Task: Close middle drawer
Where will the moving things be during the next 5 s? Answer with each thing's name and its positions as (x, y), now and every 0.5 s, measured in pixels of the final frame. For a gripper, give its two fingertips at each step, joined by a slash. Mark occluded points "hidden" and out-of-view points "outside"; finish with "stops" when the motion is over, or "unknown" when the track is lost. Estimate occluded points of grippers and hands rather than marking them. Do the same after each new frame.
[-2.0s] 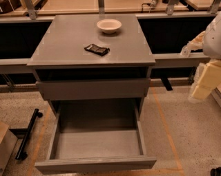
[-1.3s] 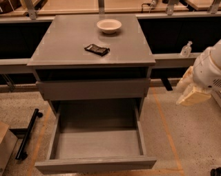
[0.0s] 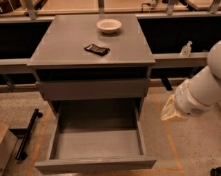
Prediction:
grey middle drawer: (96, 137) (96, 137) (96, 137) (96, 137) (96, 137) (96, 137) (96, 137) (96, 137) (96, 136) (96, 134) (96, 132)
robot gripper: (162, 116)/(162, 119) (154, 128)/(154, 130) (146, 134)/(147, 137) (140, 139)/(141, 141) (137, 144)/(137, 147) (136, 148)/(136, 151) (135, 156)/(136, 158) (135, 162)/(136, 164) (135, 164)/(136, 167) (136, 167)/(137, 169) (136, 164)/(137, 167)

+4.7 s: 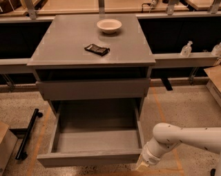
grey middle drawer: (96, 134) (96, 131) (96, 126) (96, 122) (97, 117) (97, 112) (97, 111) stops
robot gripper: (136, 167)/(137, 170) (136, 163)/(137, 165) (136, 154)/(137, 156) (137, 147)/(137, 149) (132, 141)/(132, 143) (127, 136)/(128, 138) (127, 136)/(127, 138) (126, 126)/(126, 128) (124, 116)/(125, 118) (125, 114)/(125, 116) (126, 113)/(127, 123)

